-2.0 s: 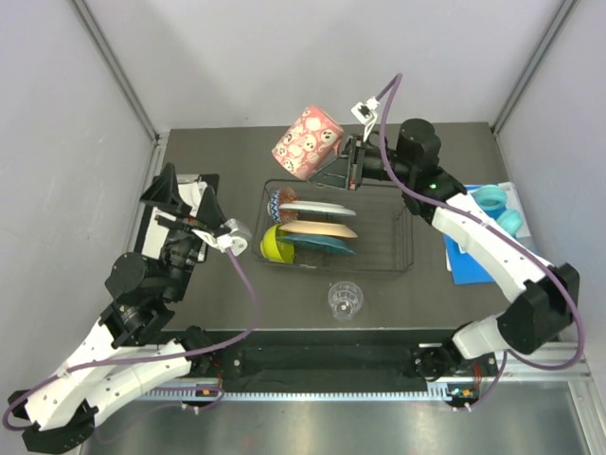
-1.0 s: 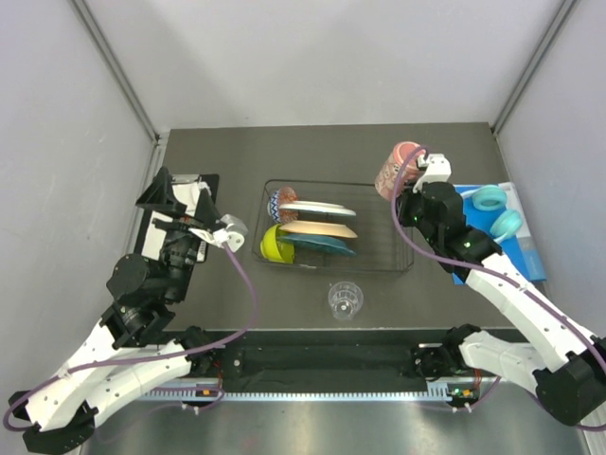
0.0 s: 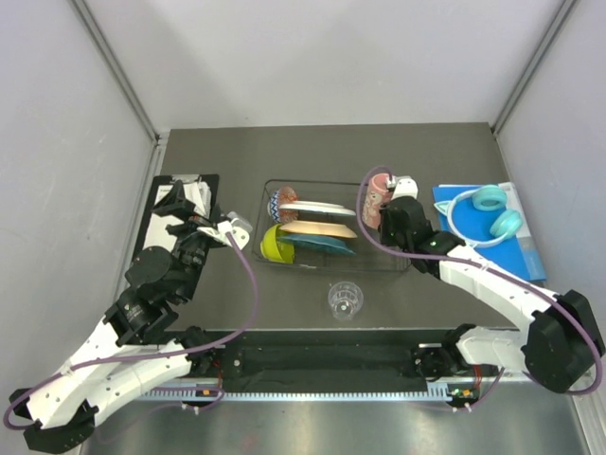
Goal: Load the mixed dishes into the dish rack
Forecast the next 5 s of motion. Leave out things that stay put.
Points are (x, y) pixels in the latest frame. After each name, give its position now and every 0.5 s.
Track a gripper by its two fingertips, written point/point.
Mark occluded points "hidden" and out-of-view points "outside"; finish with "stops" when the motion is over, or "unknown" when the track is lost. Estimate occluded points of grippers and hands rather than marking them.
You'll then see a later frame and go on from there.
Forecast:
pink patterned mug: (382, 202) (380, 213) (380, 215) (380, 218) (378, 222) (377, 224) (377, 224) (378, 223) (379, 222) stops
robot's left gripper: (183, 181)/(218, 204) (182, 181)/(217, 204) (181, 182)/(216, 205) (188, 179)/(221, 203) (184, 176)/(218, 200) (185, 176)/(218, 200) (185, 176)/(218, 200) (186, 176)/(219, 201) (186, 176)/(218, 200) (187, 176)/(219, 200) (205, 190)/(233, 219)
robot's right gripper: (382, 227)/(386, 226) (381, 236)/(385, 236) (378, 233)/(382, 233) (372, 246)/(388, 244) (366, 251)/(395, 247) (372, 232)/(407, 229) (375, 234)/(409, 228) (376, 238)/(378, 238) (367, 245)/(367, 245) (382, 239)/(382, 239) (385, 241)/(388, 241)

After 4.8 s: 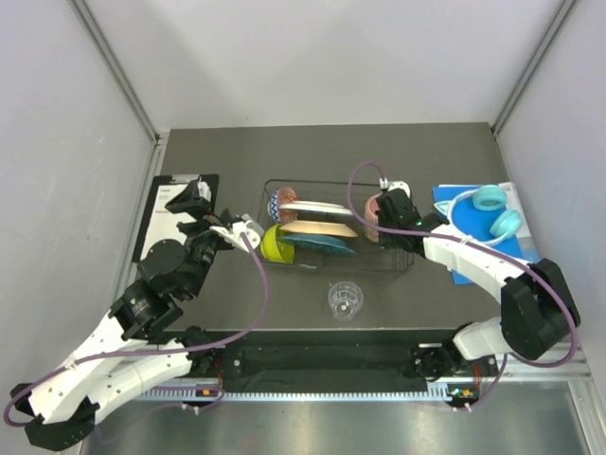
clear drinking glass: (346, 300) (346, 300) (346, 300) hidden hidden (311, 276) (287, 205) (306, 161) (328, 164) (336, 160) (329, 163)
robot's left gripper: (197, 181)/(227, 208) (211, 206)/(238, 235) (200, 218)/(230, 244) (193, 220)/(226, 245) (188, 196)/(225, 221) (186, 163)/(229, 186) (158, 52)/(219, 66) (219, 85)/(267, 102) (246, 114)/(281, 119) (288, 144)/(308, 146) (295, 140)/(298, 134)
robot's right gripper: (385, 239)/(386, 239) (381, 234)/(406, 230) (333, 316)/(349, 291) (332, 321)/(341, 302) (337, 319)/(342, 310) (319, 300)/(319, 299) (283, 211)/(284, 211) (307, 160)/(307, 160) (336, 156)/(336, 156) (349, 159)/(349, 158) (340, 162)/(340, 162)

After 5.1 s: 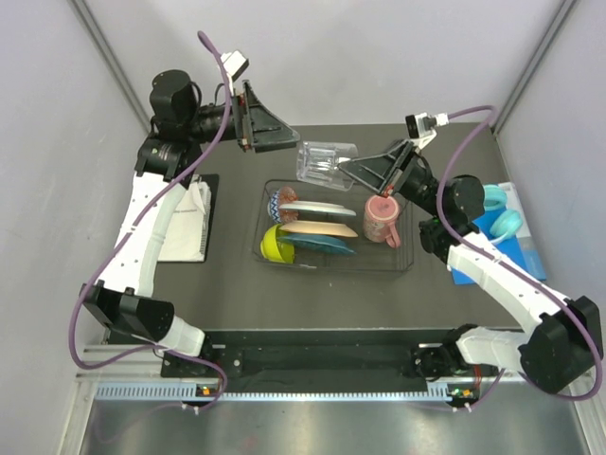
clear drinking glass: (327, 165) (319, 160) (322, 154) (329, 164) (347, 191) (368, 225) (383, 246) hidden hidden (377, 249) (377, 249)
robot's left gripper: (296, 141)/(299, 135) (309, 151)/(314, 148) (317, 161)/(322, 160) (309, 151)/(319, 158) (350, 207)/(361, 230) (370, 232)/(379, 255) (367, 235)/(376, 257) (371, 243)/(378, 267) (372, 234)/(382, 265) (347, 200)/(361, 236) (173, 176)/(218, 191)
robot's right gripper: (340, 161)/(339, 161) (332, 156)/(332, 156) (334, 150)/(333, 150) (345, 166)/(339, 166) (442, 185)/(467, 180) (447, 205)/(479, 212) (457, 212)/(489, 220) (456, 214)/(489, 223) (454, 217)/(487, 225) (425, 204)/(457, 209) (413, 205)/(449, 206)

